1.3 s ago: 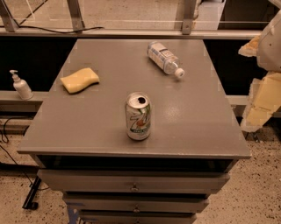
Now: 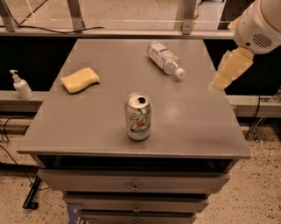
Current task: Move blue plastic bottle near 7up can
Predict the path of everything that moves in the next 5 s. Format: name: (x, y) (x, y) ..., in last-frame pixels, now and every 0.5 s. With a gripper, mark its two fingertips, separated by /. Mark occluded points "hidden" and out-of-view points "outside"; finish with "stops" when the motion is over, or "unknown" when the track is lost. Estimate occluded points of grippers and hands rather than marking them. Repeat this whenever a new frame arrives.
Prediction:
clear plastic bottle with blue label: (165, 59) (165, 59) (165, 59) (165, 59) (165, 59) (165, 59) (166, 58) (168, 56) (177, 52) (185, 67) (188, 92)
robot gripper: (212, 88)/(230, 26) (208, 86)/(229, 26) (190, 79)/(213, 29) (166, 71)/(189, 33) (151, 67)/(175, 37) (157, 68)/(177, 45) (167, 71)/(176, 59) (172, 71)/(180, 58) (184, 67)/(191, 53) (196, 83)/(201, 65) (202, 107)/(206, 89)

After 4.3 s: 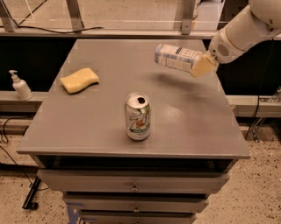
clear plastic bottle with blue label: (184, 59) (187, 84) (187, 103) (186, 117) (185, 123) stops
robot gripper: (194, 75)/(200, 58) (200, 99)/(205, 81) (202, 119)/(206, 99) (203, 133)/(206, 110) (204, 138)/(207, 112) (205, 138)/(206, 112) (206, 138)/(206, 111) (209, 144)/(205, 106) (219, 143)/(215, 87) (230, 125)/(234, 62) (243, 90)/(257, 31)

